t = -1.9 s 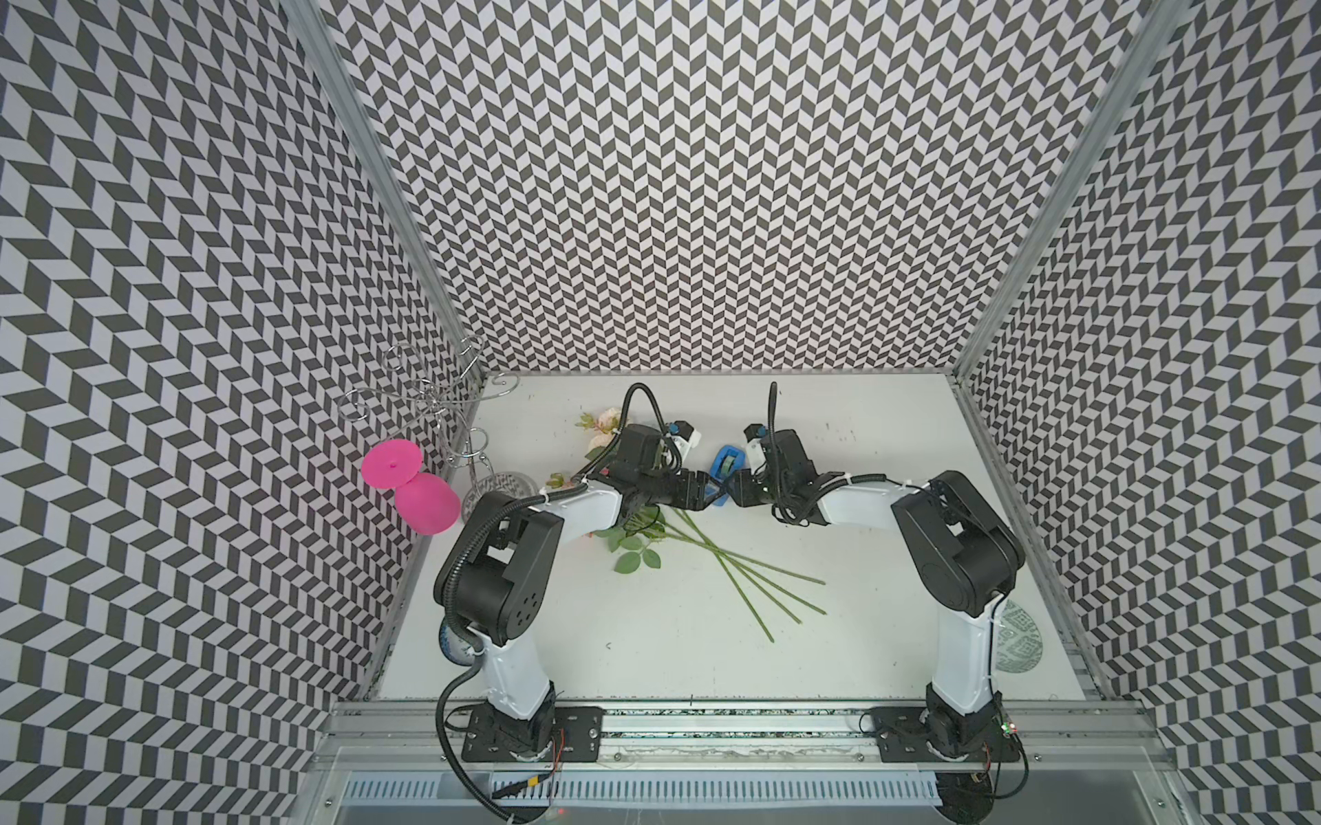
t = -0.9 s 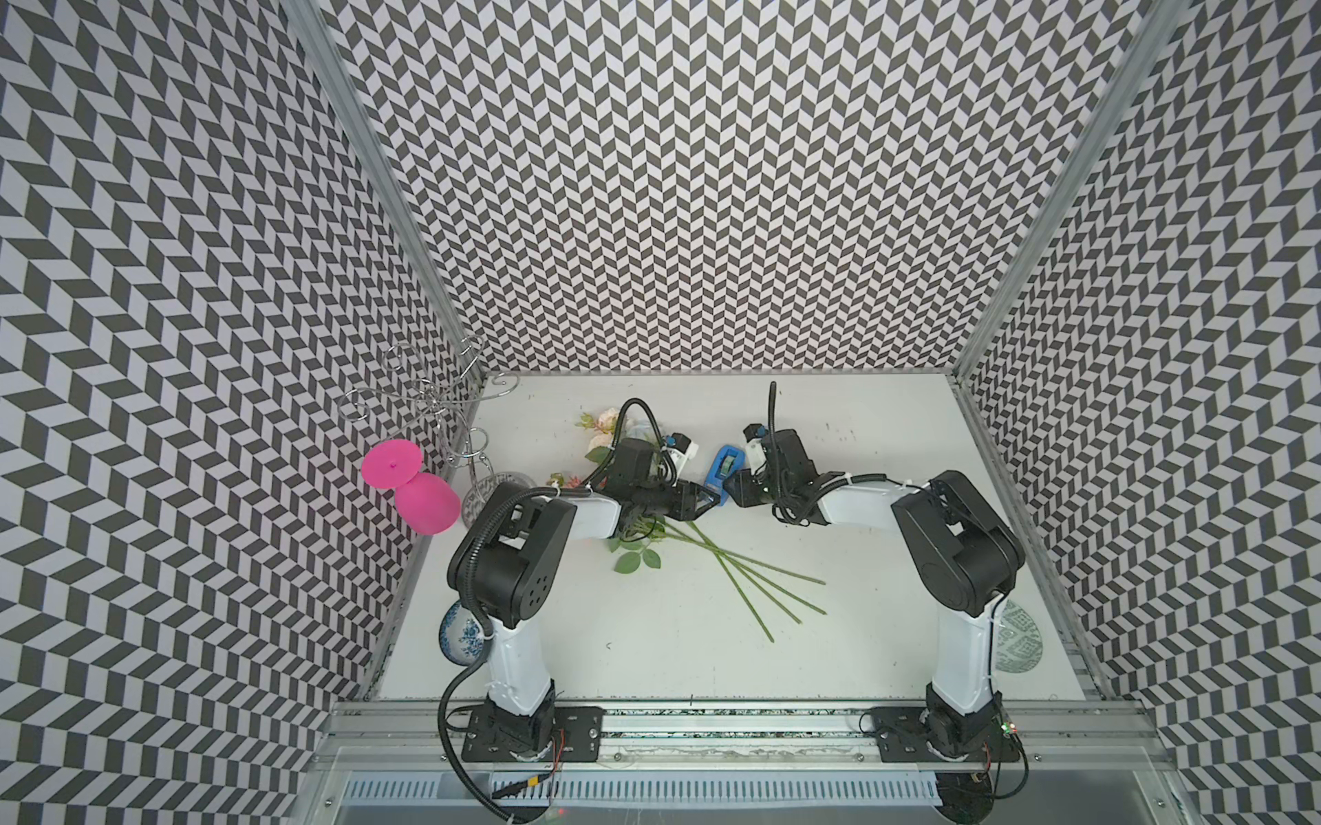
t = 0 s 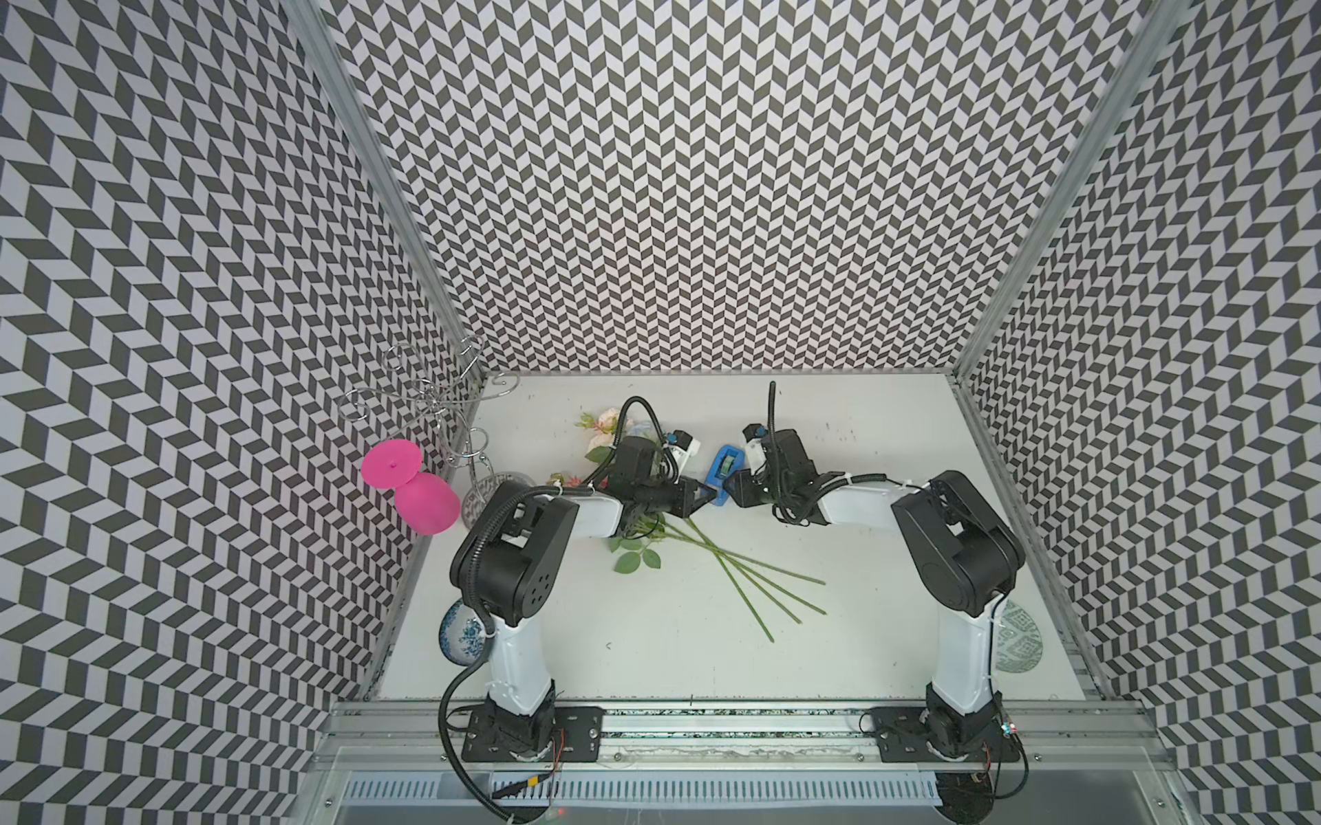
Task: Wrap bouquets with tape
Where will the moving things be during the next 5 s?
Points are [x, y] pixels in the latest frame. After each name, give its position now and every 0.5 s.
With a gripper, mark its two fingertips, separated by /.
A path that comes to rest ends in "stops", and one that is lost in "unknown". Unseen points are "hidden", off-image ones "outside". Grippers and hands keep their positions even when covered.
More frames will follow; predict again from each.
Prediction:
artificial flower bouquet: [656, 511] [656, 511] [656, 511] [656, 511] [656, 511] [656, 511] [656, 511] [656, 511] [661, 503] [676, 486] [680, 480]
left gripper: [716, 495]/[716, 489] [722, 497]/[720, 487] [729, 507]/[729, 499] [719, 504]/[719, 495] [716, 495]/[716, 489] [711, 522]/[713, 516] [705, 541]/[709, 535] [701, 541]/[705, 535] [698, 534]/[702, 528] [698, 539]/[702, 533] [706, 531]/[710, 525]
right gripper: [729, 491]/[727, 481] [729, 491]/[727, 481] [729, 491]/[727, 481] [729, 491]/[727, 481] [731, 491]/[729, 481] [731, 493]/[729, 482] [734, 503]/[730, 489] [707, 550]/[717, 534] [710, 548]/[722, 535] [719, 536]/[728, 527] [718, 530]/[726, 522]

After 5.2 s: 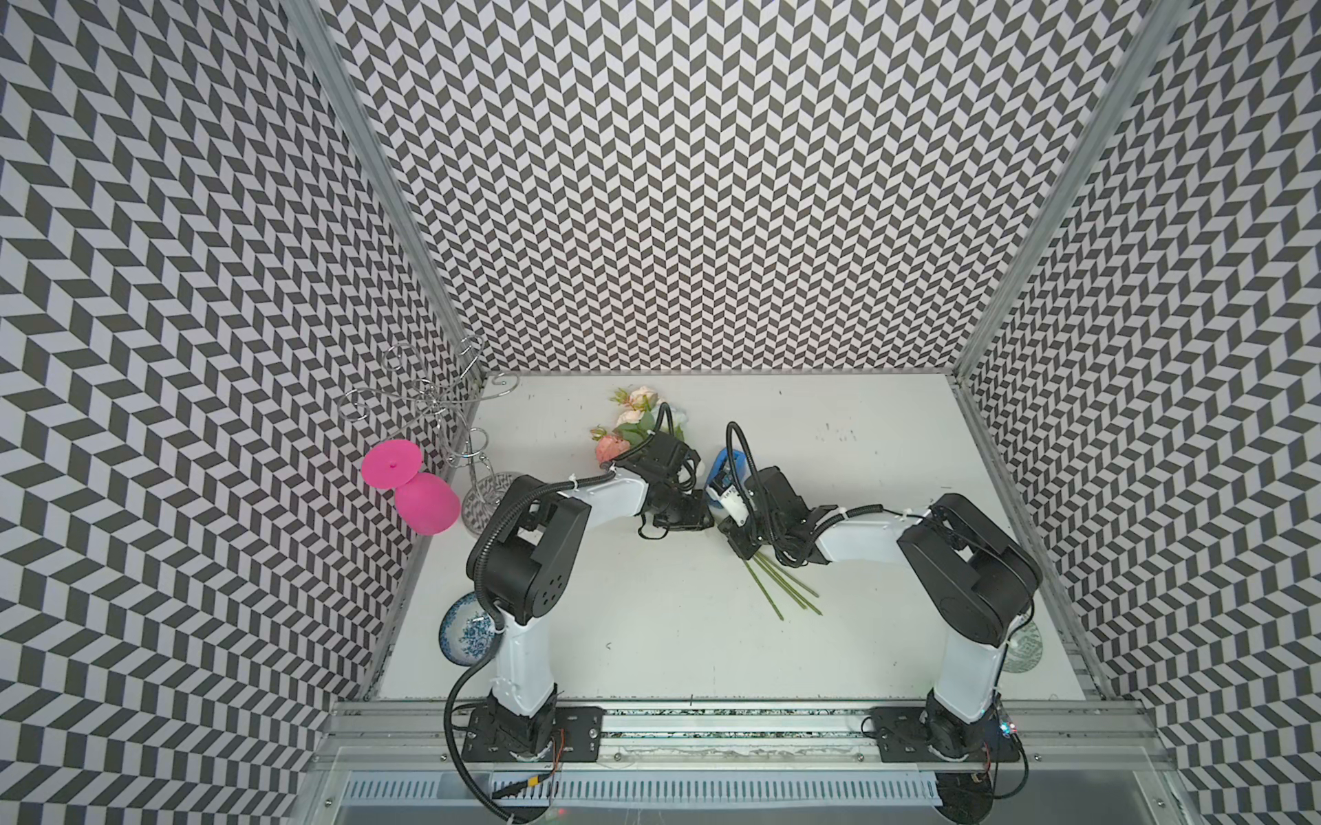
left gripper: [710, 526]/[714, 520] [707, 532]/[710, 525] [713, 519]/[708, 506] [717, 515]/[705, 497] [710, 497]/[698, 478] [714, 513]/[701, 494] [703, 498]/[691, 482] [694, 494]/[681, 480] stops

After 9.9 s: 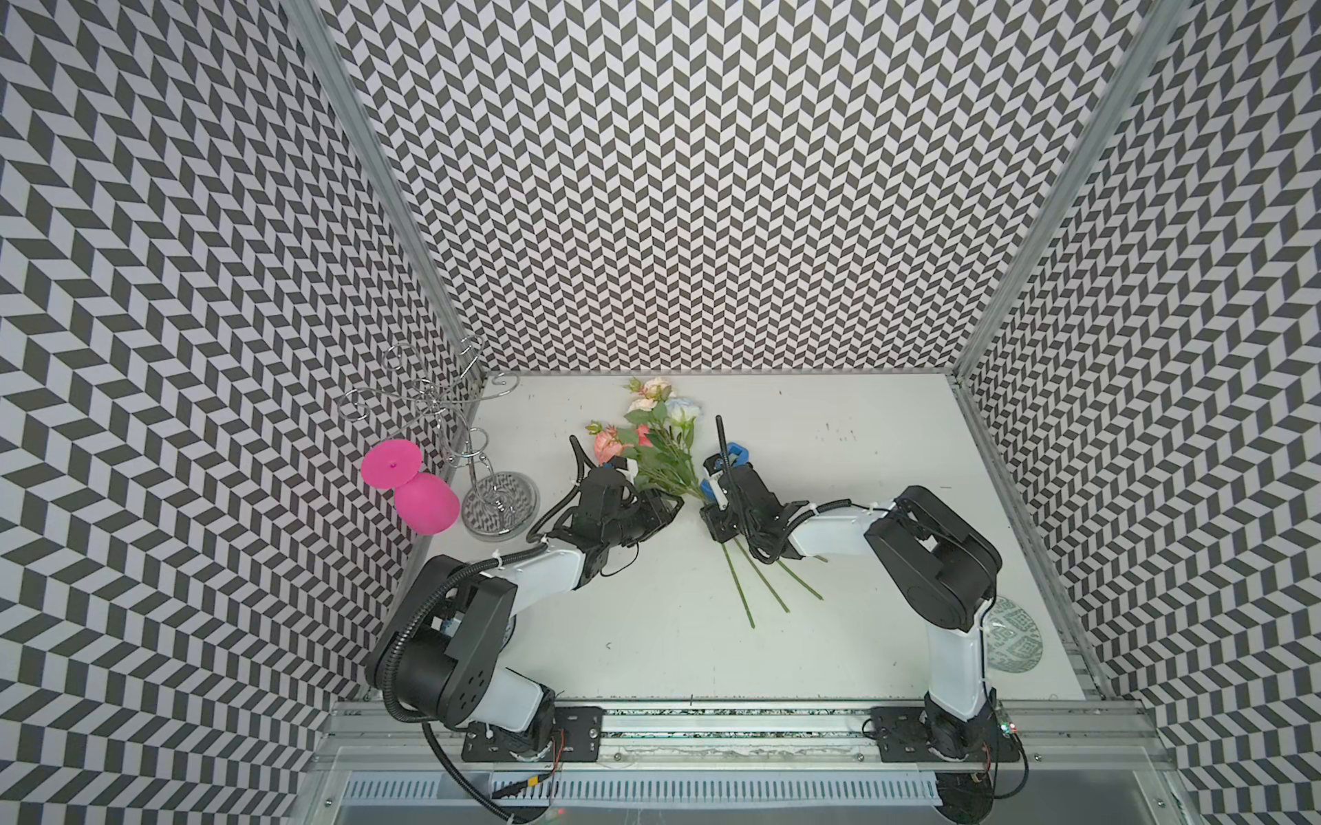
left gripper: [683, 501]/[667, 491] [685, 501]/[669, 491] [691, 499]/[676, 487] [698, 496]/[685, 483] [702, 493]/[689, 481] [703, 493]/[693, 481] [712, 491]/[702, 483] stops

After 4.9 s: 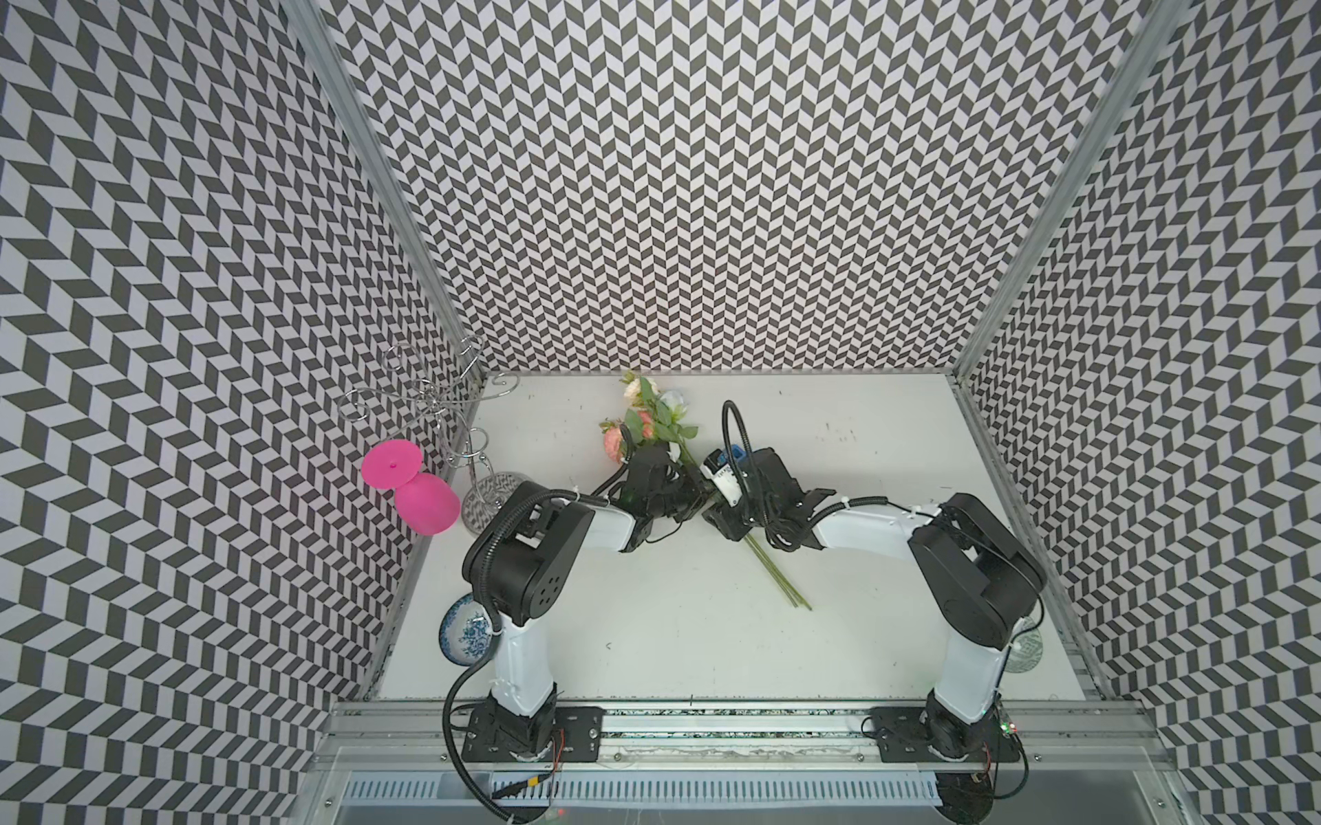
right gripper: [702, 516]/[716, 501] [712, 509]/[720, 499] [722, 519]/[727, 509] [727, 524]/[730, 516] [712, 518]/[718, 509] [708, 516]/[717, 504] [705, 518]/[714, 504] [703, 522]/[710, 511] [708, 526]/[714, 518] [732, 513]/[736, 506] [740, 509]/[743, 502]

